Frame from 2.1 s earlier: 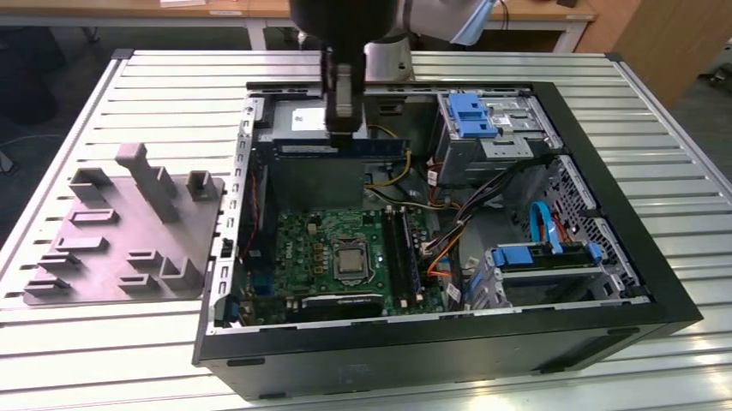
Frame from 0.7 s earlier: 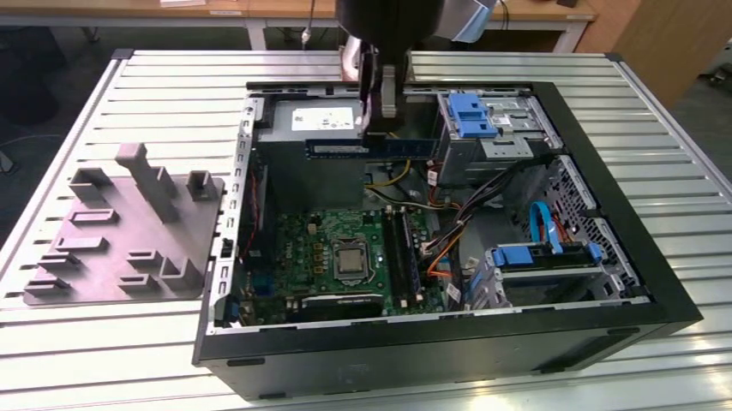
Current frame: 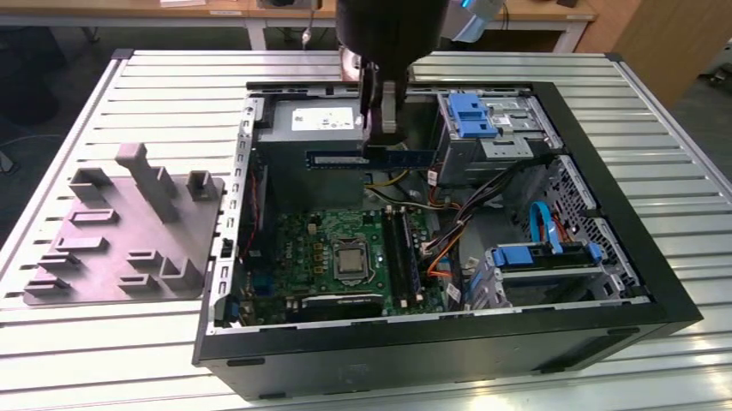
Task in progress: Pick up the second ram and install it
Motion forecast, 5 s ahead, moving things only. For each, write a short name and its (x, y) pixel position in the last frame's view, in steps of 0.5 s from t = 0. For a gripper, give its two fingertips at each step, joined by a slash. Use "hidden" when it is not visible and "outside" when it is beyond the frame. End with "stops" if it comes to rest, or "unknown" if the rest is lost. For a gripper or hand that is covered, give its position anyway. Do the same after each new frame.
blue RAM stick: (371, 159) (371, 167) (372, 173) (374, 176) (376, 180) (378, 184) stops
gripper: (373, 164)/(373, 166) (373, 173)/(373, 174) (375, 180)/(375, 181) (380, 184)/(380, 185) (383, 188)/(383, 189) stops

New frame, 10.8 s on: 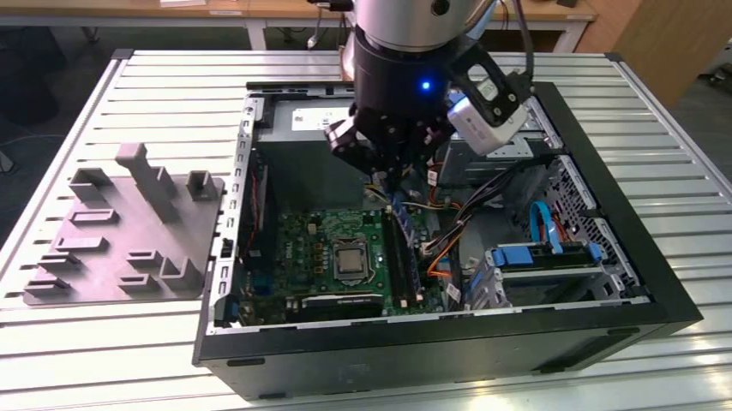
blue RAM stick: (392, 195) (392, 196) (392, 197) (392, 197) (392, 199) (391, 201) (392, 203) (396, 205) (398, 208) (397, 212) (397, 215)
gripper: (392, 195)/(391, 195) (393, 195)/(391, 196) (393, 196)/(392, 196) (393, 197)/(392, 197) (393, 194)/(392, 194) (393, 195)/(391, 195) (393, 199)/(392, 199) (396, 202)/(395, 202) (399, 205)/(397, 205) (398, 208)/(397, 209) (398, 212)/(397, 212)

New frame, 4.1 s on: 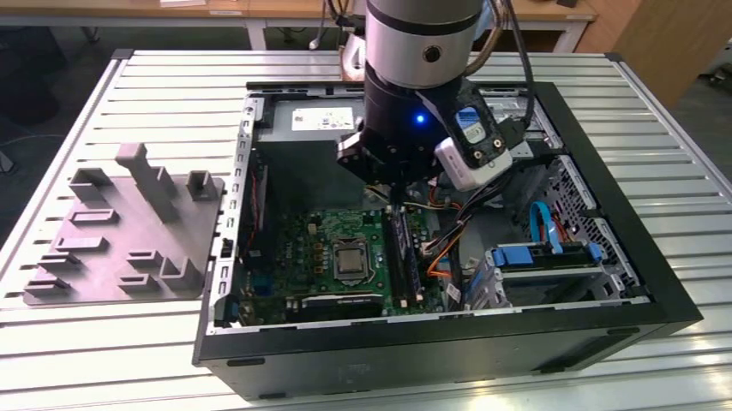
blue RAM stick: (398, 209) (397, 212) (397, 215) (397, 218) (396, 221) (396, 223) (396, 226) (395, 228) (395, 230) stops
gripper: (399, 206)/(397, 206) (398, 209)/(397, 209) (398, 212)/(397, 213) (398, 215)/(397, 215) (398, 218)/(396, 218) (397, 221)/(396, 221) (397, 223)/(396, 223) (397, 225)/(396, 225) stops

